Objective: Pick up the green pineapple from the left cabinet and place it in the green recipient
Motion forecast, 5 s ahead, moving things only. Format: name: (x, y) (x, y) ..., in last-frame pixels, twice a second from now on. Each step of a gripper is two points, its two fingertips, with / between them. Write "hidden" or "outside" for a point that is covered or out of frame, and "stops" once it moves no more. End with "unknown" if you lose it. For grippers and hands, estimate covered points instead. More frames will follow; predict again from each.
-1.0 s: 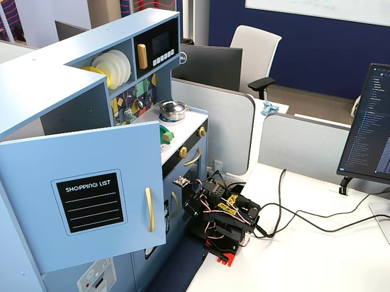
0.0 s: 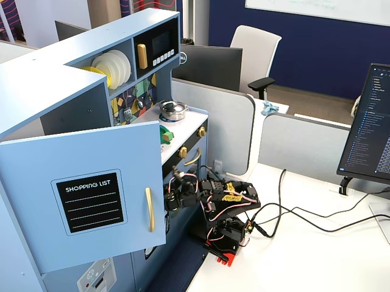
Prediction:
green toy pineapple: hidden hidden hidden hidden hidden hidden hidden hidden (157, 135) (132, 120) hidden
black robot gripper: (146, 216)/(147, 213) (131, 207)/(132, 201) (116, 210)/(116, 198) (104, 209)/(104, 195) (93, 205)/(94, 192) (92, 200)/(94, 192) (113, 193)/(114, 185) (140, 171)/(143, 163) (151, 142)/(157, 135) (126, 128)/(133, 121) (121, 126)/(130, 117)

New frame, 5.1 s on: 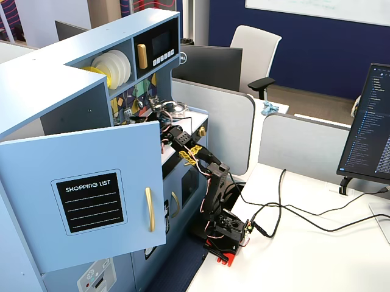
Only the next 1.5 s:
black robot gripper: (121, 126)/(130, 116) (163, 159)/(168, 155) (182, 209)/(184, 207) (182, 220)/(185, 218)

